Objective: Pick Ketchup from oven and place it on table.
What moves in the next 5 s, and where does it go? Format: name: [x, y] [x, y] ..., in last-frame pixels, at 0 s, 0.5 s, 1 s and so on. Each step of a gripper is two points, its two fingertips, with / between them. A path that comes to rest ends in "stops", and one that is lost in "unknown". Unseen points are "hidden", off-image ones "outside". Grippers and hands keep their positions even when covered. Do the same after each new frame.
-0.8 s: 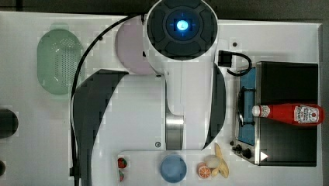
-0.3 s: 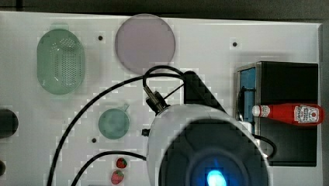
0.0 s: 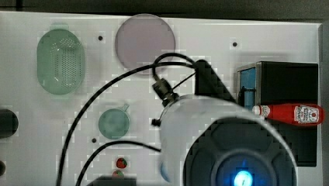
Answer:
red ketchup bottle: [290, 114] [290, 114] [290, 114] [290, 114] [290, 114] [287, 114] [278, 107] hidden hidden hidden hidden
gripper: [192, 128]/[168, 94] [255, 125]/[246, 92] [313, 133]/[316, 103] [317, 132]/[322, 104] [301, 125]/[303, 99] [307, 120]/[309, 101] [298, 116]/[297, 91] [223, 78]/[213, 57] [170, 96]/[157, 84] [183, 108]/[173, 95] [181, 109]/[168, 92]

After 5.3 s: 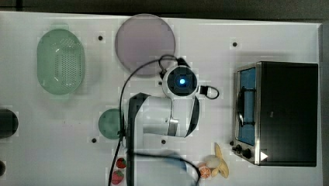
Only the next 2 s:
gripper: [182, 99]/[168, 80] [190, 61]/[165, 30] [186, 104]/[165, 76] [192, 103]/[170, 71] [210, 103]/[191, 71]

